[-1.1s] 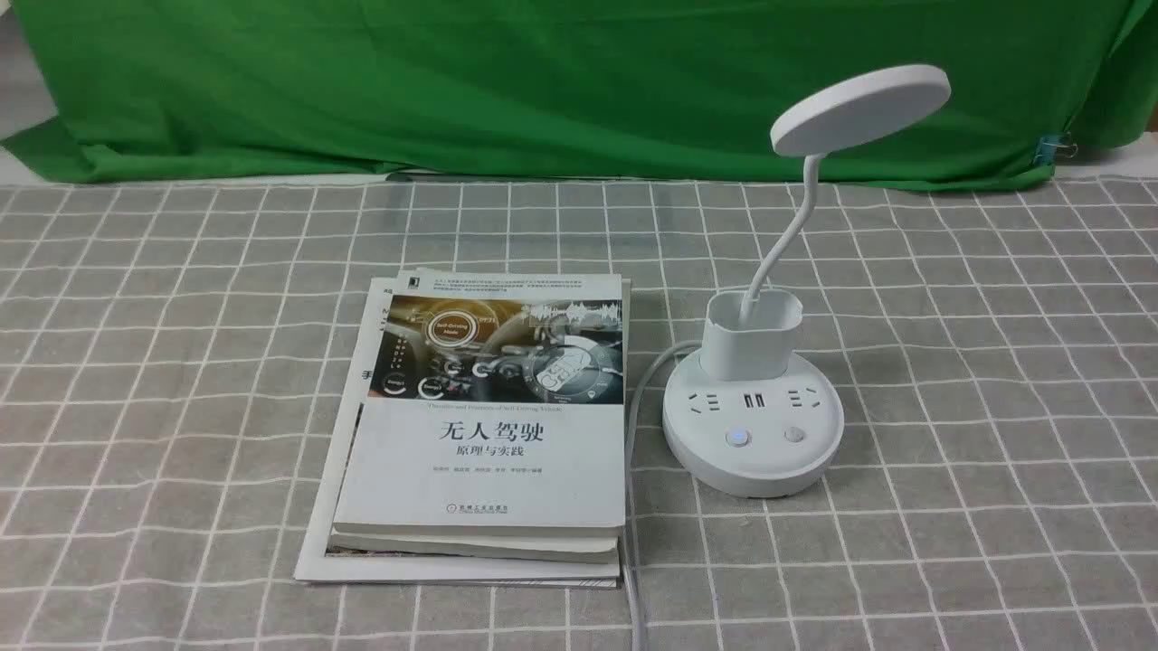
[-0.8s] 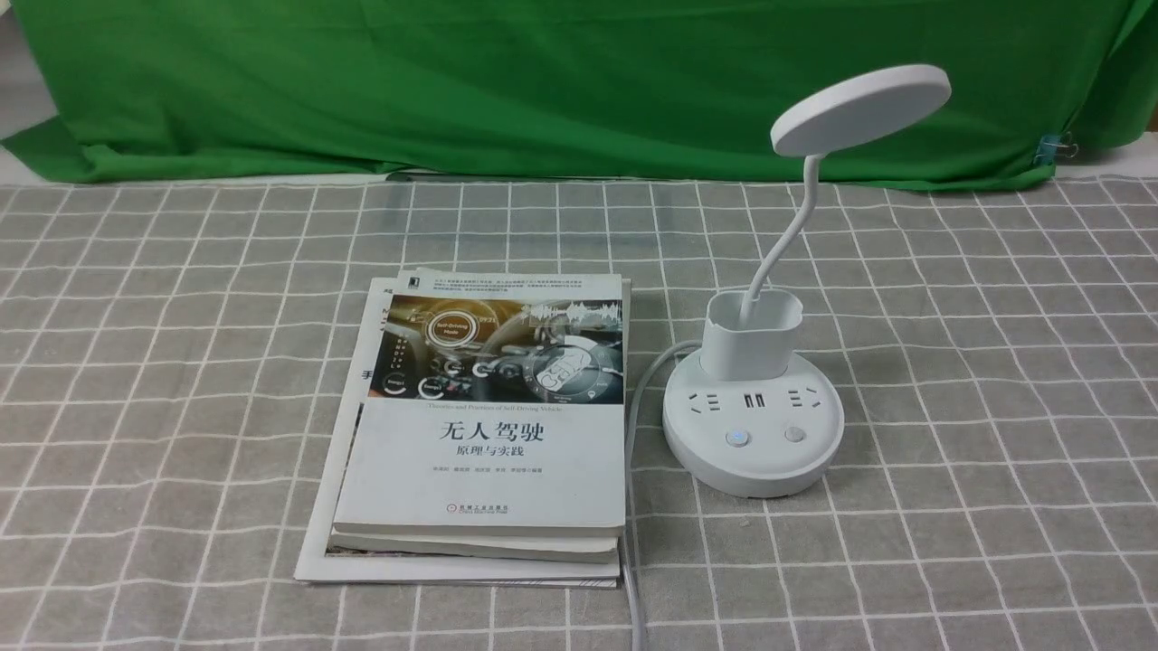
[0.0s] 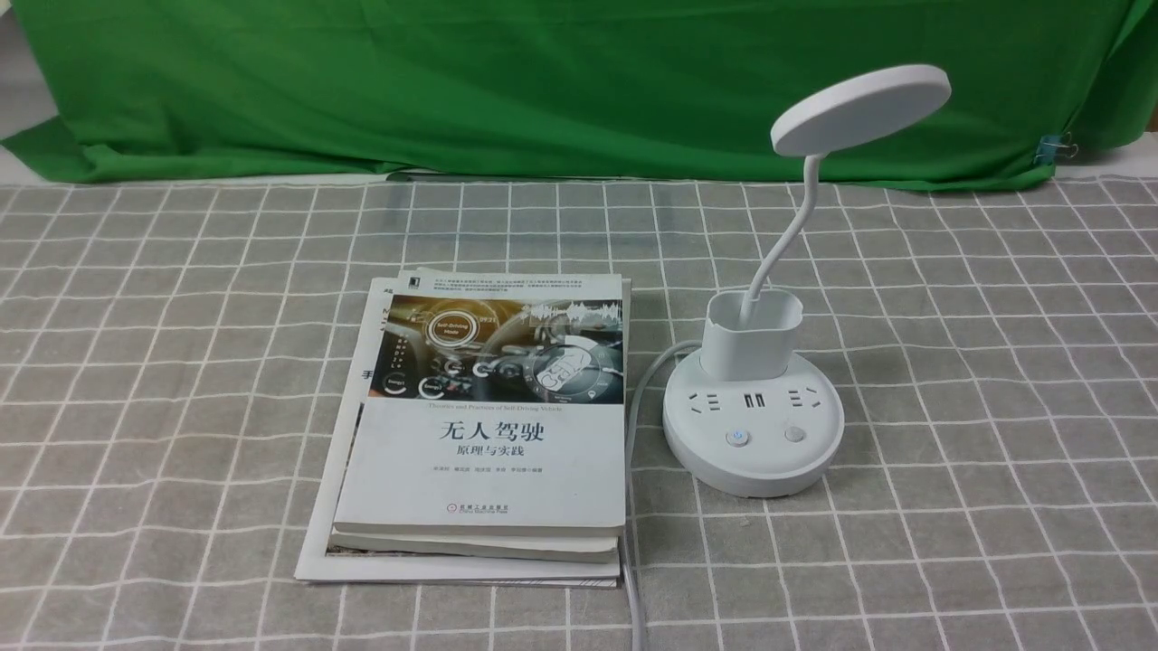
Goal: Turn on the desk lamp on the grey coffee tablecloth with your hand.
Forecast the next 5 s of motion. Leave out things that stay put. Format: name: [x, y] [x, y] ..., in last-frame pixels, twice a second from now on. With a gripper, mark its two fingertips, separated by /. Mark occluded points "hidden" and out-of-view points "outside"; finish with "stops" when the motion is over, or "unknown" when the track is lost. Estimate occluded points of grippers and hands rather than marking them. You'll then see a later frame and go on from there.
robot's right gripper: outside outside outside [1068, 526]/[1074, 525] [818, 466]/[822, 464] [797, 412]/[801, 411] [786, 416]/[790, 414] [786, 401]/[790, 400] [783, 432]/[787, 430] [806, 391]/[811, 389] [937, 498]/[943, 496]

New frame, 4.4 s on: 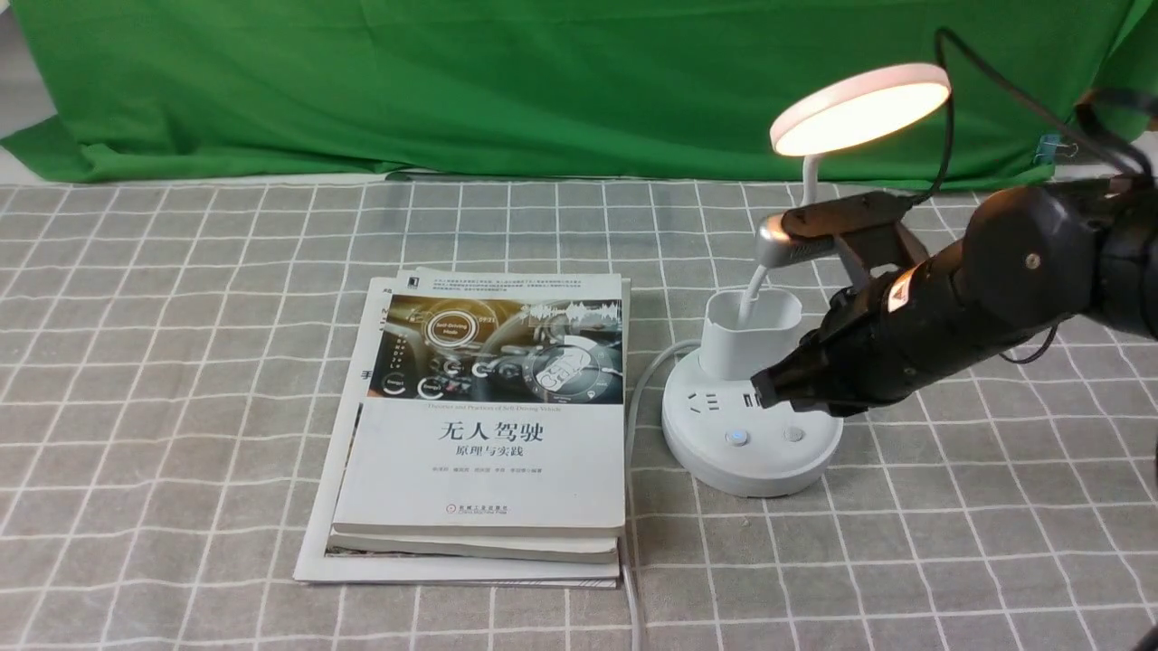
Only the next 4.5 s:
robot's right gripper: [797, 396]/[801, 395] [916, 480]/[921, 478] [1004, 449]/[1011, 447] outside outside outside outside outside stops

